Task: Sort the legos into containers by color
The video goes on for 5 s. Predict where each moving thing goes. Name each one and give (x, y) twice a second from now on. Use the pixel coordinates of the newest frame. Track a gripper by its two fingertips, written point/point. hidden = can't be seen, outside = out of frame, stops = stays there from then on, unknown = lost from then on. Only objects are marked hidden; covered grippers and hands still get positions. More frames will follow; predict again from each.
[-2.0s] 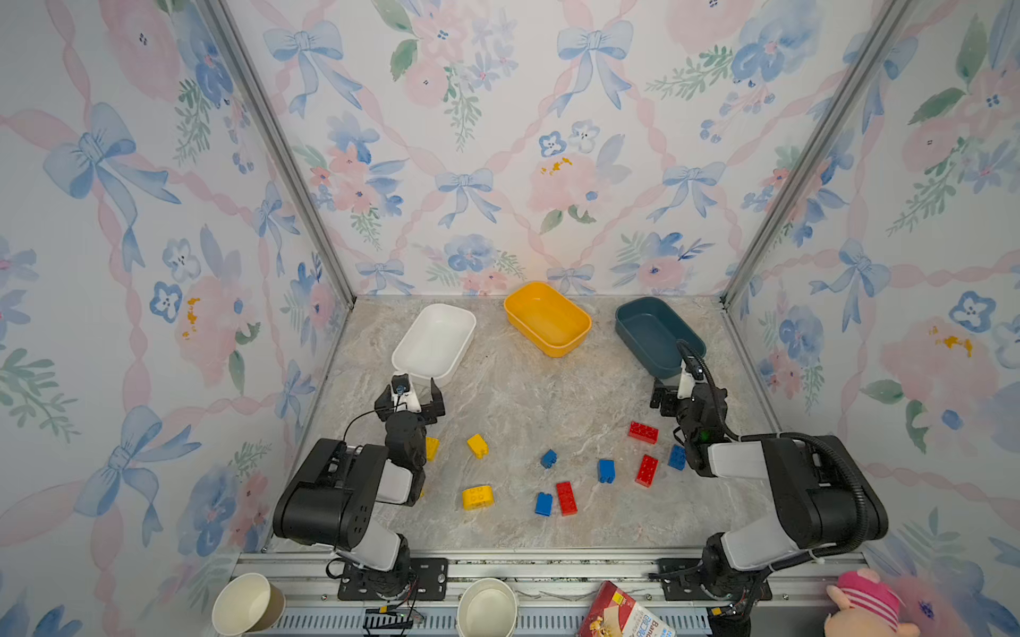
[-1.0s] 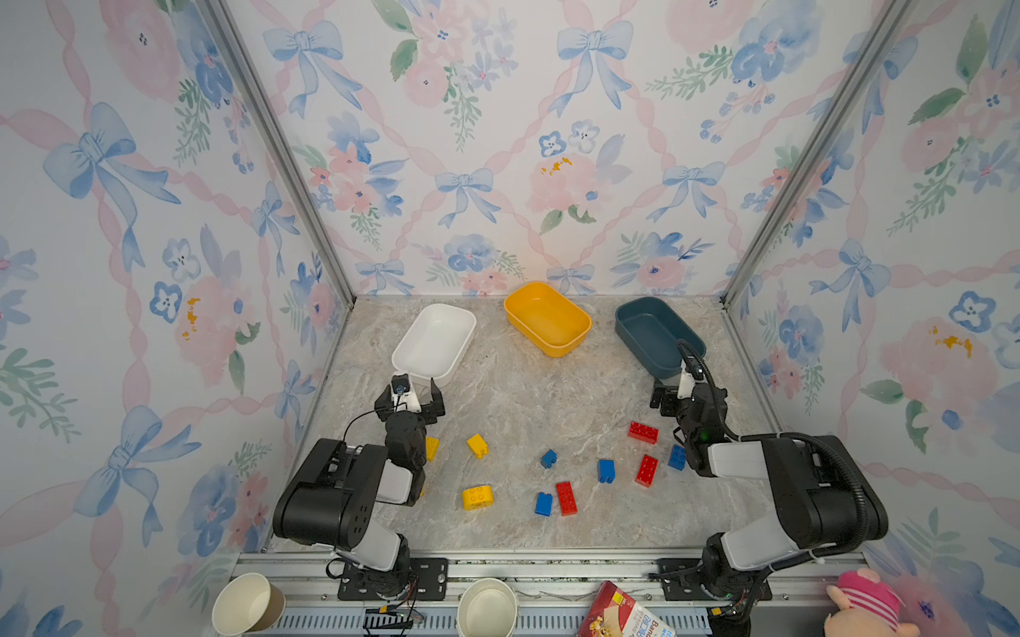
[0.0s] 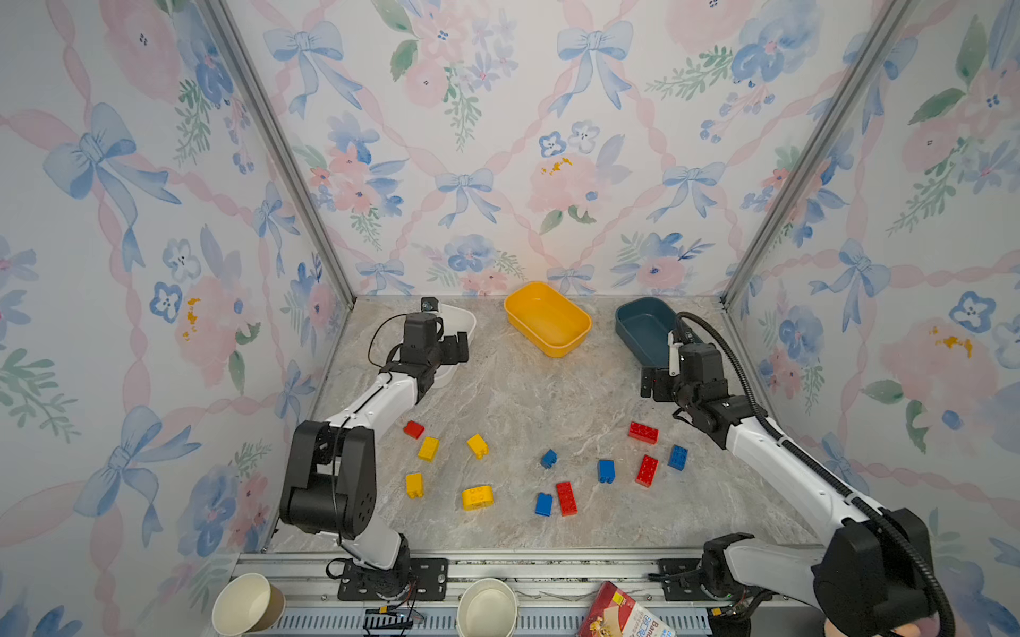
white bin: (433, 344) (433, 344) (437, 347) (449, 357) (463, 369) (470, 375) stops
yellow bin: (547, 318) (547, 318) (547, 318) (547, 318) (547, 318) (547, 318) (547, 318) (547, 320) (548, 333) (551, 352) (549, 359)
robot's left gripper: (428, 338)/(465, 337) (447, 351)/(479, 349) (453, 360)/(484, 357) (480, 383)/(510, 379) (500, 399)/(529, 396) (499, 398)/(529, 396) (495, 373)/(527, 371) (469, 381)/(501, 375) stops
robot's right gripper: (643, 372)/(684, 372) (640, 376)/(682, 375) (639, 376)/(681, 376) (641, 376)/(683, 376) (641, 379)/(683, 379) (601, 364)/(639, 361) (546, 337)/(573, 331) (532, 345)/(555, 340) (525, 355)/(545, 349) (521, 380)/(541, 376) (508, 393)/(528, 389)

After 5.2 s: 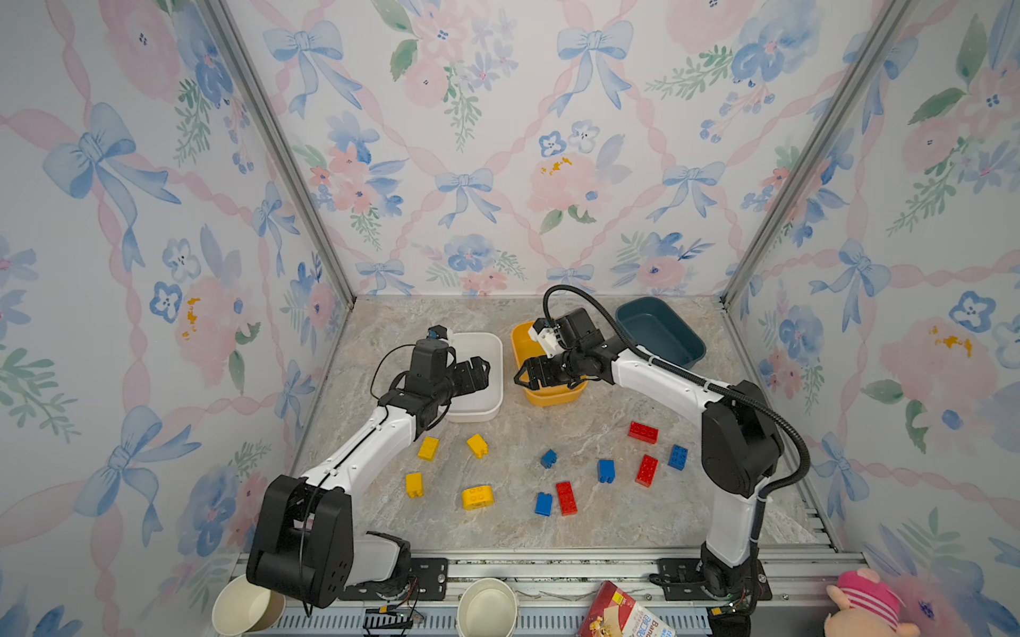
dark blue bin: (660, 336) (660, 336) (660, 336) (660, 336) (660, 336) (660, 336) (660, 336) (660, 336) (651, 345) (632, 359) (626, 363)
robot's right gripper: (516, 379)/(539, 376) (564, 332)/(588, 331) (560, 347)/(576, 346) (556, 364)/(568, 363) (549, 370)/(560, 369) (551, 373)/(568, 370) (612, 340)/(640, 343) (619, 345)/(650, 348) (602, 357)/(631, 360) (577, 374)/(607, 374) (589, 361)/(620, 361)

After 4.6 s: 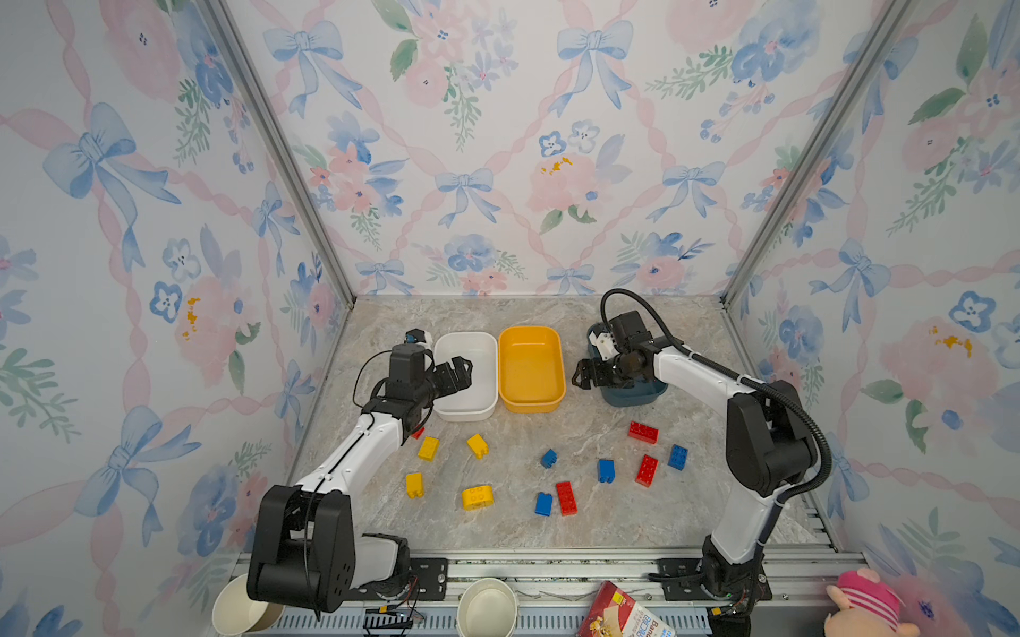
dark blue bin: (626, 363) (625, 363) (625, 363) (618, 364) (606, 365) (598, 366) stops
robot's right gripper: (573, 381)/(602, 381) (615, 346)/(646, 349) (639, 347)/(662, 352) (624, 349)/(644, 353) (611, 356)/(631, 361) (603, 357)/(623, 361) (609, 354)/(631, 359) (636, 380)/(667, 389) (655, 433)/(694, 449) (671, 450)/(698, 463) (671, 452)/(690, 461)

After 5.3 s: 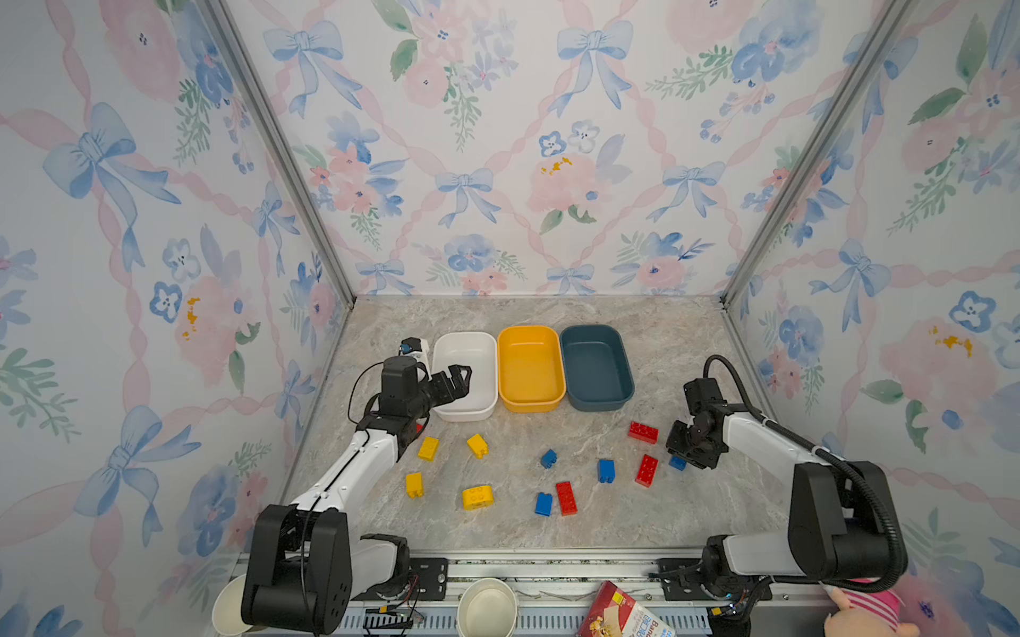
blue lego brick: (679, 457) (673, 433) hidden (597, 385) stops
robot's left gripper: (439, 380)/(470, 370) (439, 382)/(469, 372) (437, 388)/(468, 378) (429, 403)/(462, 391) (441, 427)/(475, 416) (462, 443)/(488, 436) (465, 448)/(492, 440) (468, 448)/(488, 441) (470, 449)/(481, 445) (470, 436)/(482, 432) (470, 402)/(482, 398)
robot's right gripper: (673, 452)/(687, 459) (664, 426)/(678, 431) (610, 369)/(623, 370) (586, 382)/(605, 382) (586, 380)/(611, 380) (599, 390)/(631, 391) stops

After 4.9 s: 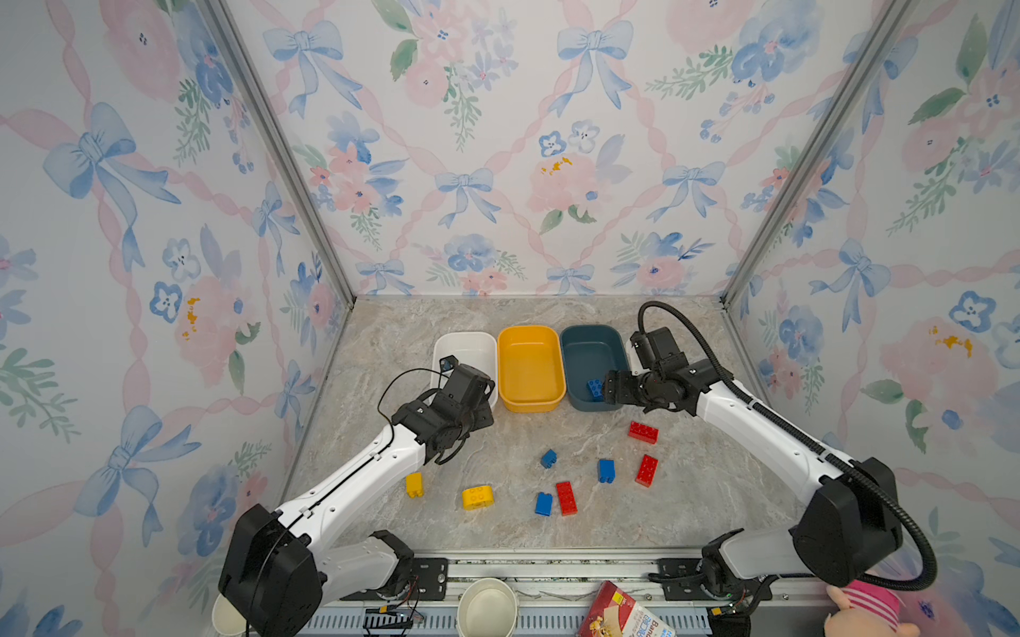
long red lego brick: (647, 470) (647, 470) (647, 470) (647, 470) (647, 470) (647, 470) (645, 471) (644, 467) (631, 446) (585, 412) (539, 377)
robot's left gripper: (471, 412)/(482, 408) (459, 383)/(470, 380) (458, 390)/(469, 387) (454, 390)/(476, 385) (451, 381)/(478, 373) (454, 385)/(484, 377) (453, 385)/(485, 376) (452, 389)/(484, 379) (449, 396)/(482, 386) (446, 406)/(480, 396) (445, 411)/(479, 400)
robot's right gripper: (602, 390)/(637, 393) (600, 390)/(636, 393) (601, 394)/(638, 397) (612, 417)/(651, 422) (627, 454)/(669, 465) (631, 464)/(662, 473) (636, 466)/(651, 471) (636, 462)/(650, 466) (623, 441)/(637, 443) (574, 394)/(588, 394) (528, 376)/(540, 374)

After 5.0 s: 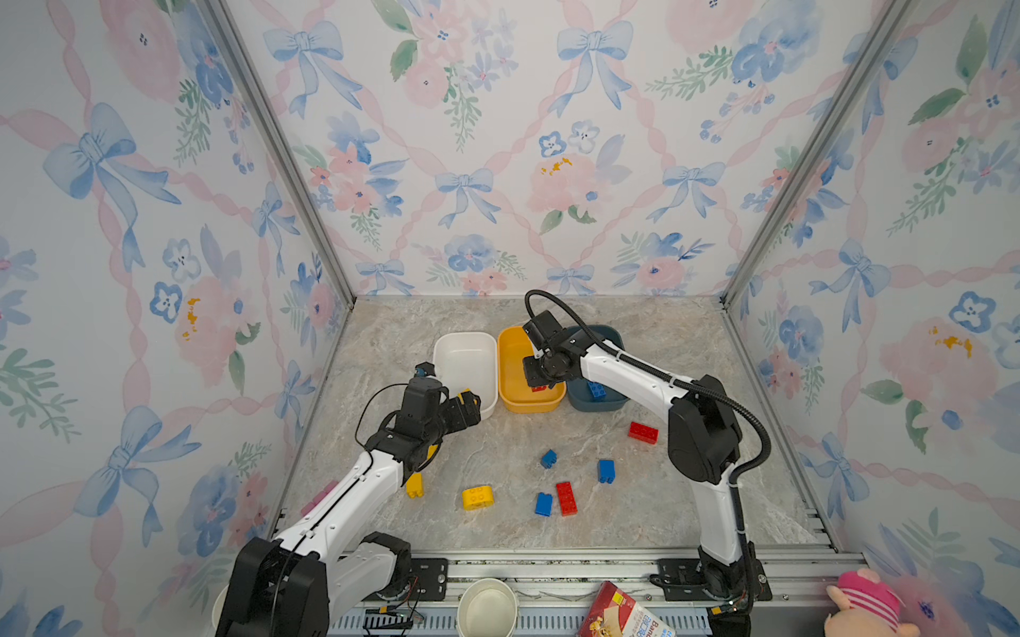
robot's right gripper: (528, 376)/(540, 374) (520, 388)/(538, 384) (537, 374)/(563, 370) (596, 397)/(638, 399) (628, 421)/(669, 430) (626, 422)/(665, 434) (626, 426)/(661, 438) (629, 428)/(657, 438) (631, 427)/(657, 436) (622, 421)/(649, 427) (574, 388)/(601, 389)

